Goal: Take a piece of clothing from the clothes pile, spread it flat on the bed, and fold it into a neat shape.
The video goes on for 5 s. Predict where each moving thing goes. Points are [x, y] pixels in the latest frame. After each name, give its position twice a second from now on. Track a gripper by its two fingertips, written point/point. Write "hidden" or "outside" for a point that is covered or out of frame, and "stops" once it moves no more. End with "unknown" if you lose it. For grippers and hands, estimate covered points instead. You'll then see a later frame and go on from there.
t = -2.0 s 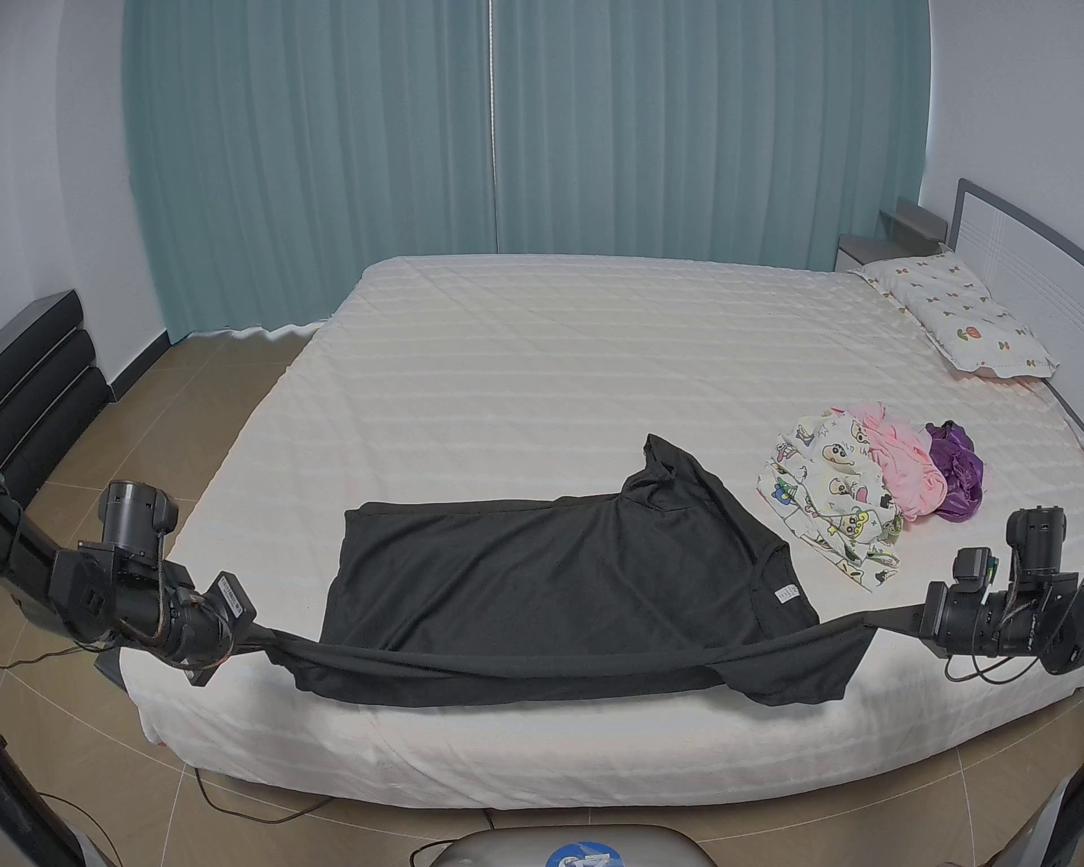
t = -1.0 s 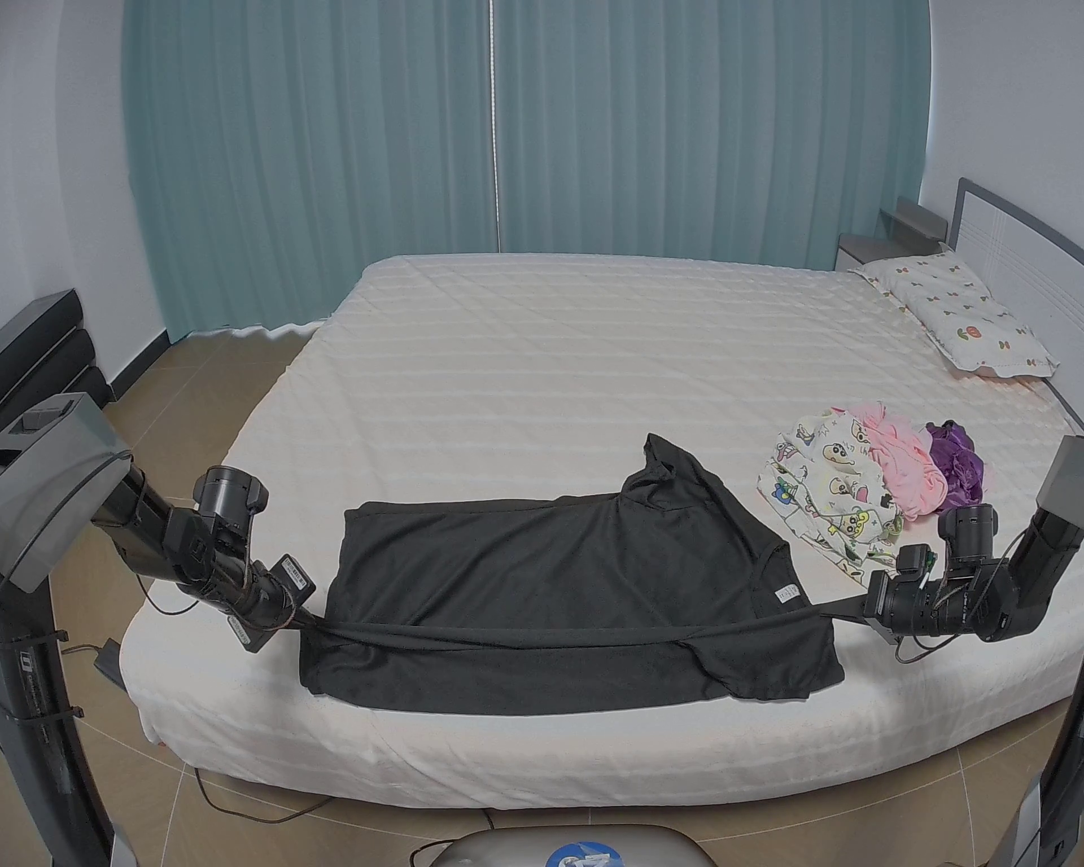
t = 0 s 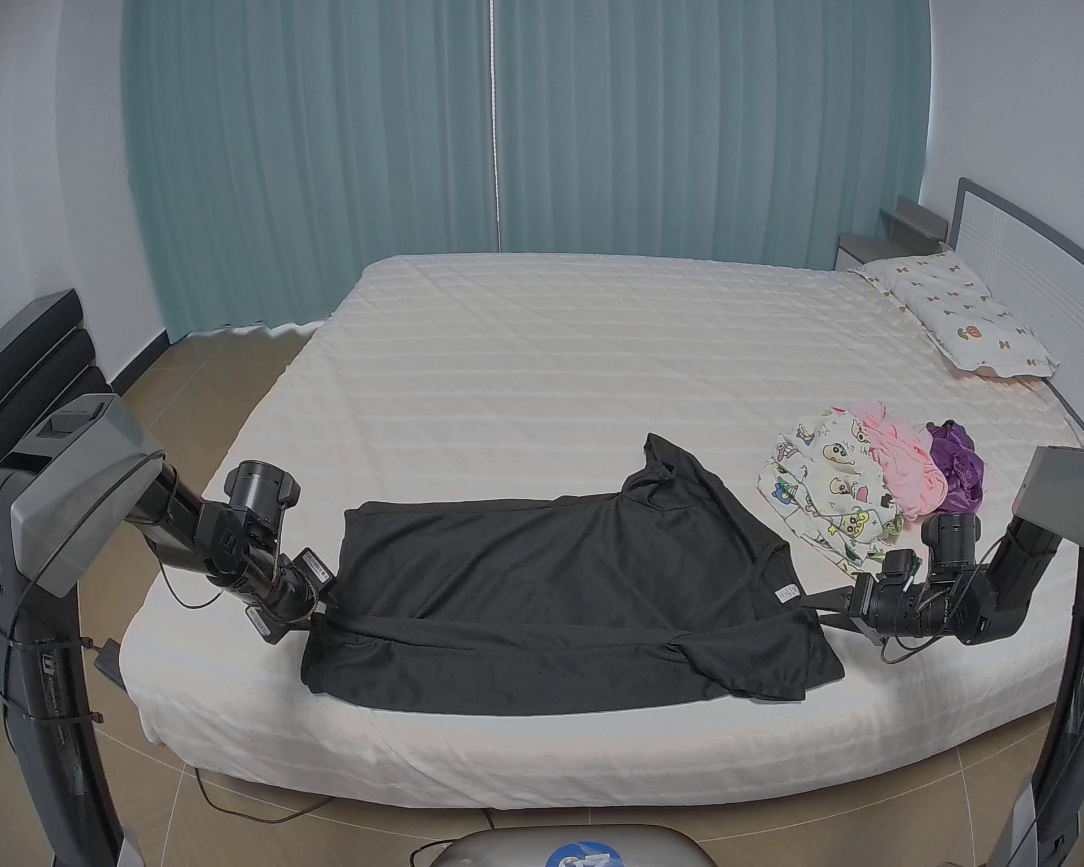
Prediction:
black T-shirt: [574, 601] [574, 601] [576, 616] [577, 648] [579, 661] [586, 665] stops
robot's left gripper: [312, 627]/[341, 598] [301, 656]/[347, 592] [291, 670]/[331, 601] [291, 670]/[329, 598] [287, 665]/[321, 591] [288, 668]/[322, 594] [299, 638]/[338, 567] [330, 562]/[370, 500] [339, 566]/[387, 520] [345, 574]/[392, 530] [365, 557]/[368, 554]
robot's right gripper: [802, 596]/[825, 618] [833, 568]/[855, 617] [823, 585]/[844, 635] [818, 598]/[839, 646] [818, 600]/[838, 648] [819, 596]/[841, 643] [824, 586]/[849, 634] [821, 586]/[847, 633] [811, 593]/[839, 638] [806, 598]/[835, 642] [808, 583]/[839, 626]

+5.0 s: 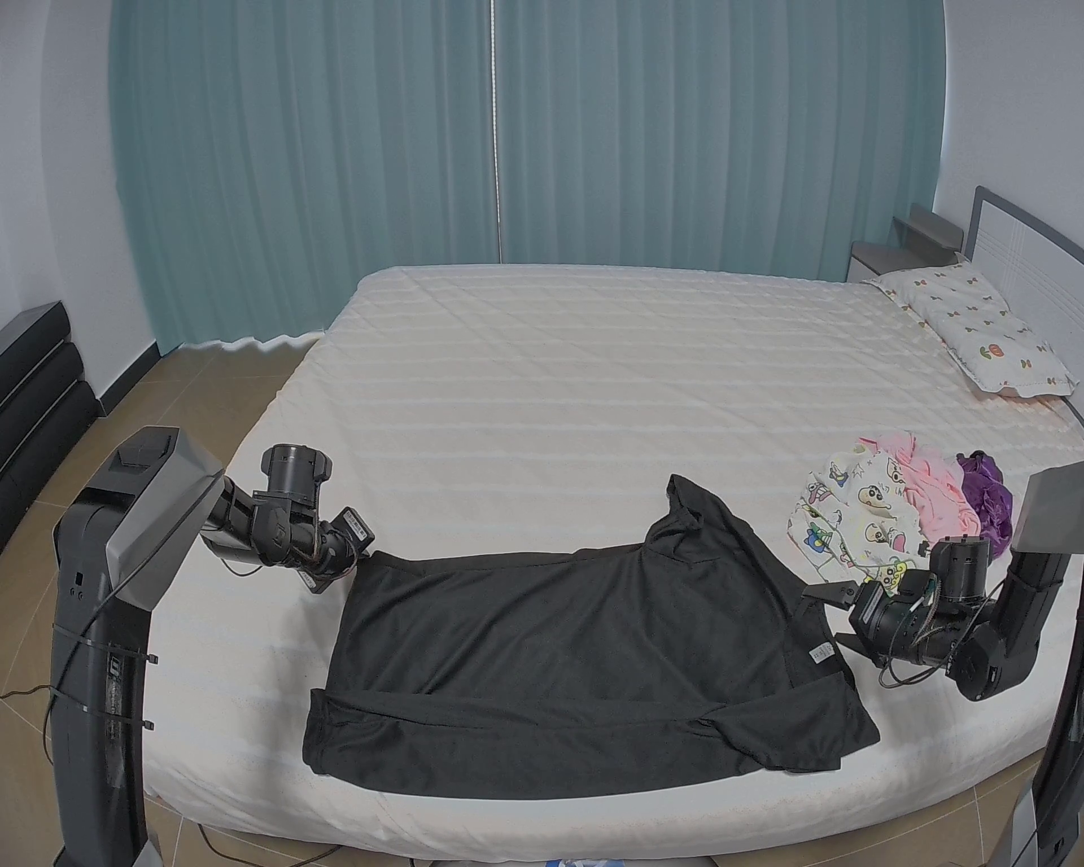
black T-shirt: [593, 667] [590, 665] [586, 662] [586, 662] [586, 660] [588, 652] [588, 647] [588, 641] stops
robot's left gripper: [365, 557]/[368, 554] [347, 548]/[349, 544] [329, 546]/[331, 543] [328, 549]/[330, 545] [328, 549]/[330, 545] [326, 535]/[328, 532] [316, 518]/[318, 515] [313, 514]/[315, 510] [307, 501]/[309, 497] [302, 505]/[304, 502] [303, 548]/[305, 545]
robot's right gripper: [808, 583]/[839, 626] [779, 516]/[821, 555] [735, 499]/[786, 526] [716, 506]/[765, 525] [745, 509]/[748, 511] [772, 482]/[775, 484] [793, 479]/[795, 481] [797, 469]/[799, 471] [795, 460]/[797, 462] [804, 483]/[806, 484] [812, 509]/[814, 511]

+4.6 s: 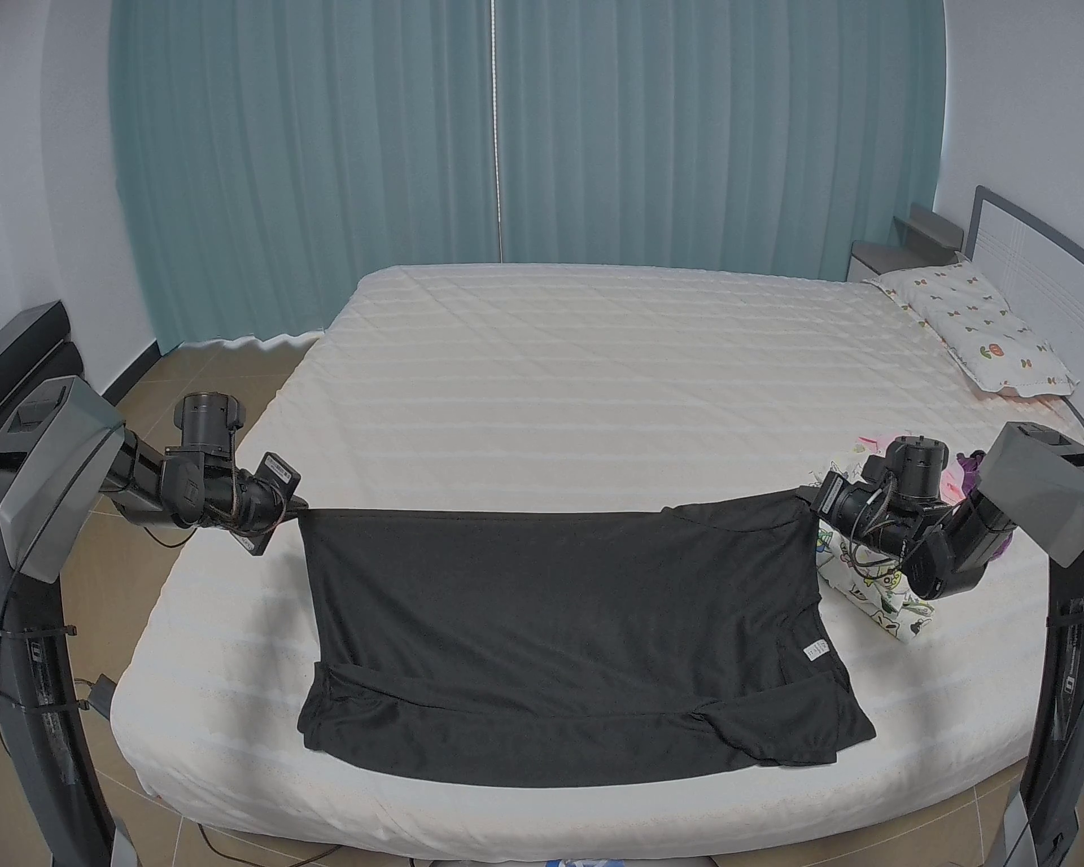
black T-shirt: [581, 638] [583, 639] [585, 640] [586, 643] [587, 667] [589, 689] stops
robot's left gripper: [304, 512]/[306, 508] [303, 546]/[306, 543] [313, 507]/[315, 503] [314, 526]/[316, 523] [308, 569]/[310, 566] [305, 633]/[308, 630] [297, 670]/[312, 661] [270, 680]/[321, 630] [282, 636]/[316, 569] [285, 643]/[320, 576] [285, 647]/[320, 580]
robot's right gripper: [805, 489]/[808, 491] [814, 501]/[816, 503] [810, 470]/[812, 472] [816, 492]/[819, 494] [829, 550]/[831, 552] [828, 627]/[831, 627] [821, 643]/[832, 645] [806, 592]/[845, 619] [771, 594]/[808, 618] [780, 625]/[786, 629] [807, 628]/[809, 629]

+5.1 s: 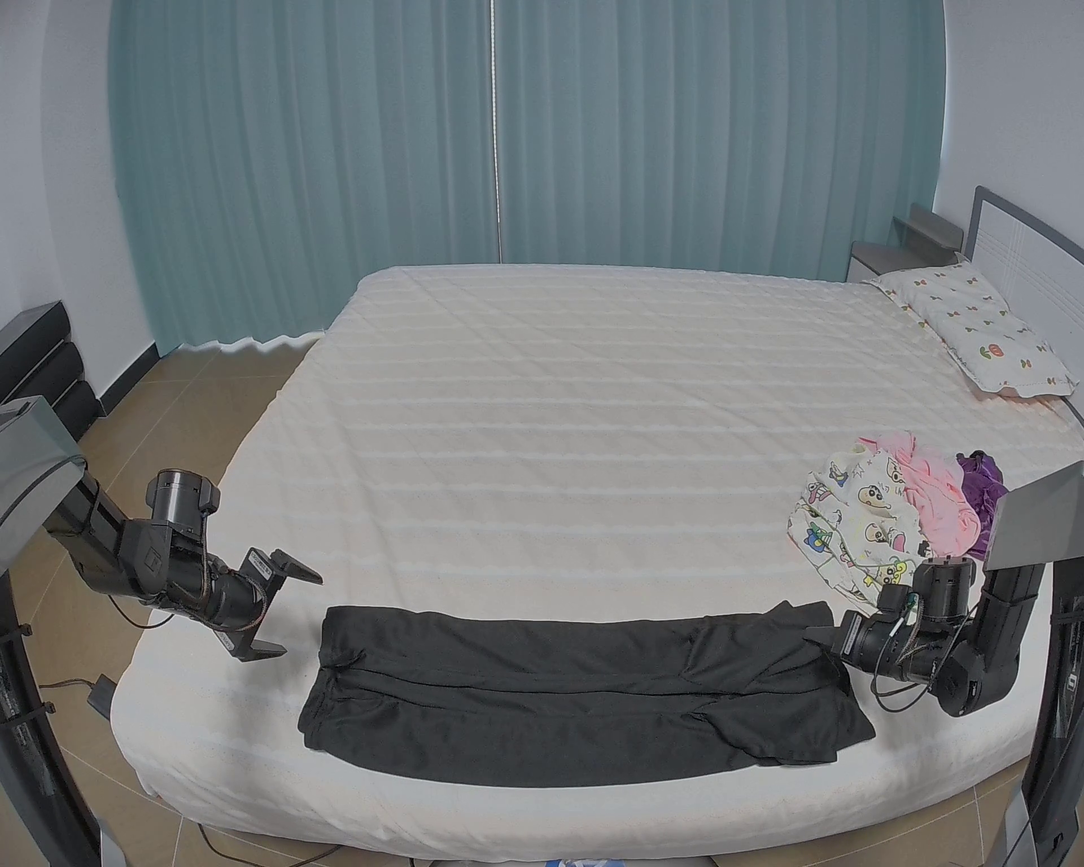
robot's left gripper: [285, 647]/[320, 580] [285, 648]/[321, 582] [304, 660]/[348, 599] [314, 663]/[354, 615] [337, 654]/[340, 651] [318, 626]/[321, 623] [303, 605]/[306, 601] [302, 603]/[305, 599] [301, 585]/[304, 582] [291, 549]/[293, 545] [300, 635]/[303, 632]
robot's right gripper: [810, 630]/[812, 631] [800, 629]/[830, 643] [813, 587]/[853, 613] [834, 598]/[866, 642] [824, 625]/[863, 668] [820, 638]/[857, 687] [803, 633]/[842, 682] [818, 646]/[822, 650] [833, 600]/[835, 603] [840, 566]/[842, 569] [831, 642]/[833, 644]

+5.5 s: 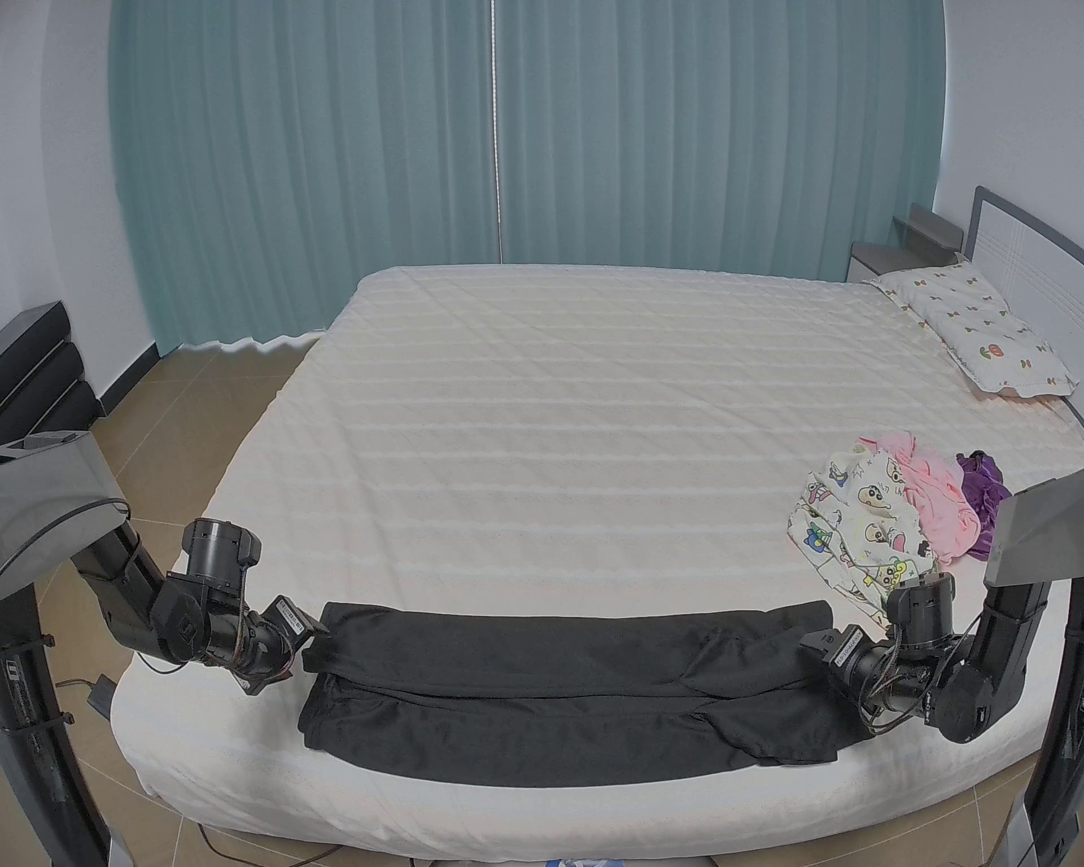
robot's left gripper: [288, 675]/[329, 631] [283, 720]/[333, 670] [286, 709]/[344, 675] [306, 722]/[339, 706] [301, 738]/[305, 737] [269, 756]/[325, 731] [276, 690]/[336, 654] [297, 709]/[360, 681] [322, 701]/[326, 699] [306, 687]/[310, 685] [309, 692]/[313, 690]
robot's right gripper: [807, 633]/[847, 676] [831, 639]/[866, 688] [830, 642]/[864, 690] [819, 645]/[855, 691] [818, 647]/[853, 693] [818, 646]/[854, 693] [818, 646]/[854, 693] [816, 652]/[852, 698] [818, 648]/[853, 695] [817, 653]/[853, 699] [824, 657]/[861, 699]

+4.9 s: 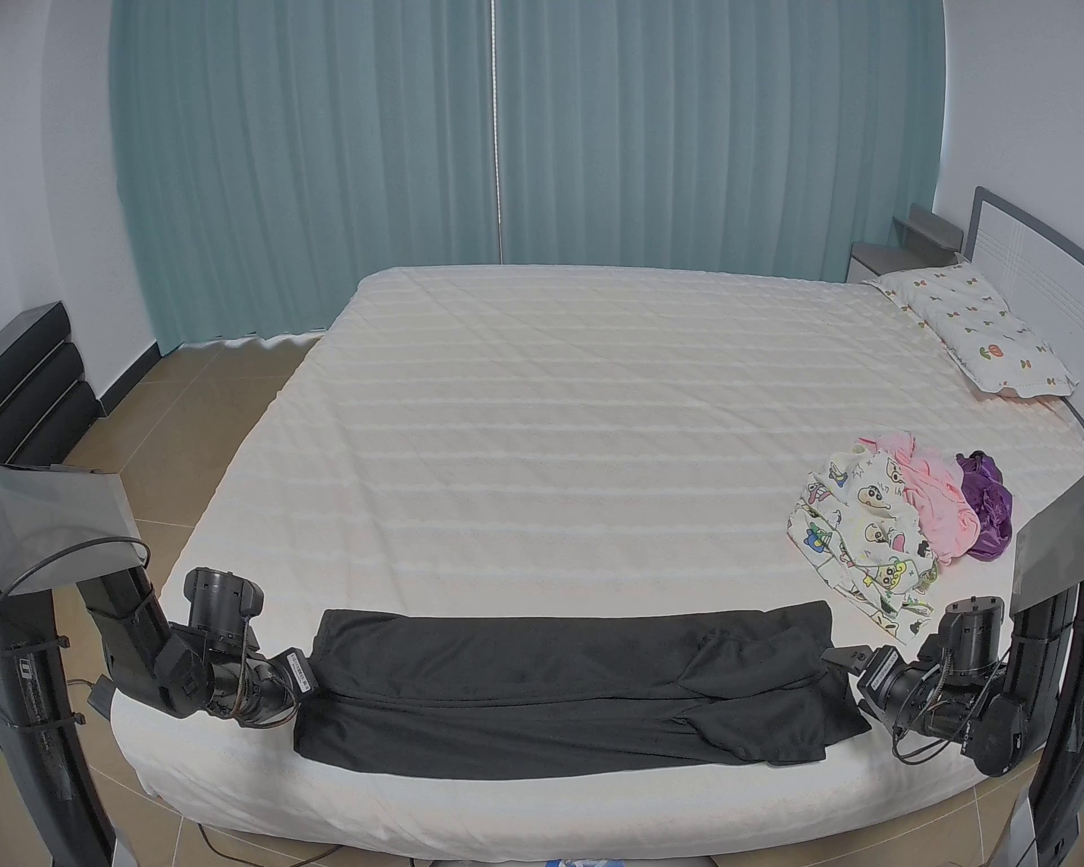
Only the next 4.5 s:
robot's left gripper: [308, 692]/[312, 690] [311, 692]/[314, 690] [312, 692]/[315, 690] [312, 692]/[315, 690] [307, 698]/[321, 690] [298, 706]/[351, 665] [290, 682]/[335, 632] stops
robot's right gripper: [827, 654]/[862, 700] [804, 663]/[847, 691] [800, 677]/[837, 690] [829, 673]/[831, 675] [823, 664]/[848, 679] [823, 602]/[859, 633] [729, 593]/[782, 611] [669, 614]/[731, 610] [703, 616]/[706, 616] [679, 593]/[716, 588]

